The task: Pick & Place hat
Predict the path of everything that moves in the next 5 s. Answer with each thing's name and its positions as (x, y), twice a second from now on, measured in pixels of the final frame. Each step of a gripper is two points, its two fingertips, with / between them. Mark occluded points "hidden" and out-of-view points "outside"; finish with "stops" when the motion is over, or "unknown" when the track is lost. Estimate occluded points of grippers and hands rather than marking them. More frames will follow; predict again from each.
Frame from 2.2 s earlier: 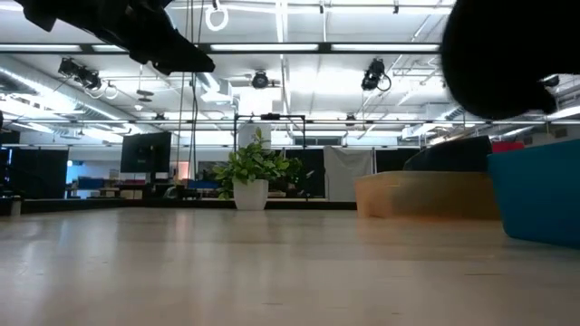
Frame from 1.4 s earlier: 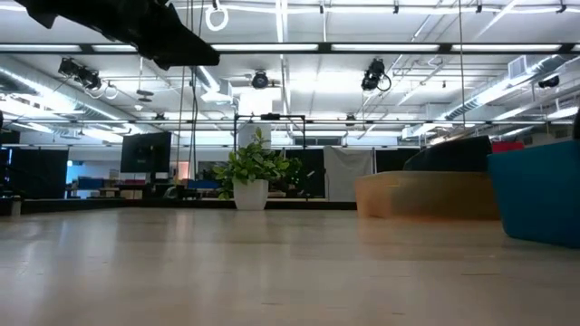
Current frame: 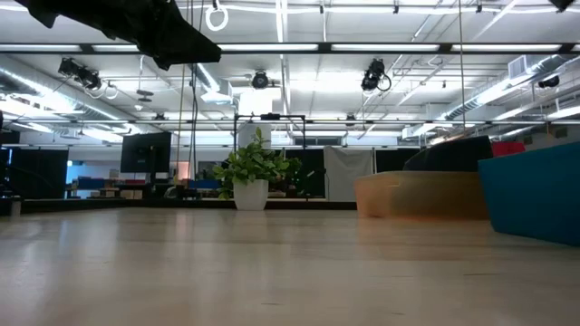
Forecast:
dark baseball cap: hidden hidden hidden hidden hidden (16, 201) (67, 177) (138, 145) (189, 126) (239, 107) (245, 109)
robot's left gripper: (221, 58)/(221, 53) (201, 33)/(199, 23) (105, 20)/outside outside outside outside outside (130, 131)/(128, 132) (195, 112)/(194, 112) (208, 105)/(207, 105) (215, 105)/(214, 106)
robot's right gripper: outside (424, 26)/(423, 35) (330, 58)/(337, 63) (249, 22)/(251, 33) (255, 34)/(256, 44) (254, 34)/(255, 43) outside outside (265, 37)/(258, 50) (269, 55)/(264, 65) (273, 59)/(267, 70)

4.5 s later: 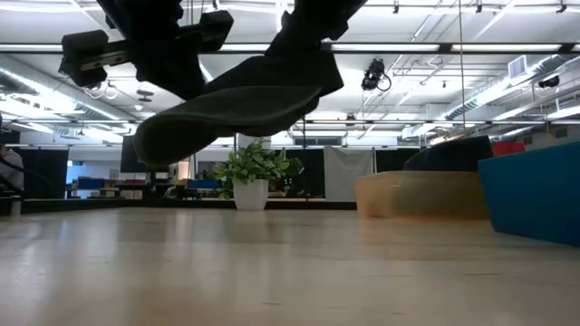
dark baseball cap: (239, 107) (245, 109) (253, 110) (268, 109) (290, 106) (337, 93) (463, 72) (520, 118) (555, 145) hidden hidden
robot's left gripper: (208, 105)/(207, 105) (215, 105)/(214, 106) (219, 103)/(218, 104) (230, 97)/(227, 98) (236, 99)/(224, 103) (231, 103)/(222, 105) (232, 103)/(223, 104) (233, 102)/(224, 103) (233, 102)/(225, 102) (232, 102)/(225, 102) (232, 71)/(231, 70)
robot's right gripper: (269, 55)/(264, 65) (273, 59)/(267, 70) (280, 71)/(274, 81) (284, 94)/(284, 95) (292, 97)/(292, 98) (333, 66)/(333, 66) (471, 34)/(471, 34) outside outside outside outside

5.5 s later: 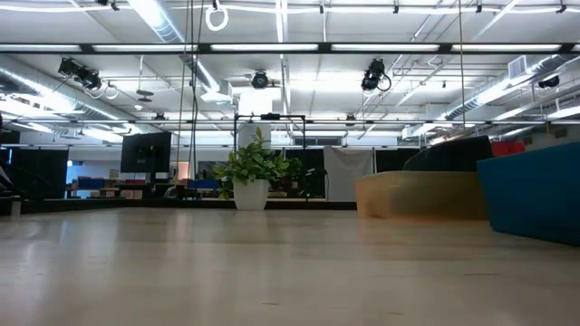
robot's left gripper: outside (141, 28)/(141, 16) (135, 28)/(134, 17) (148, 74)/(149, 64) (154, 81)/(155, 72) (157, 103)/(159, 96) stops
robot's right gripper: outside outside outside/(460, 11) (488, 12)/(475, 23) (479, 33)/(467, 41) (456, 76)/(450, 80) stops

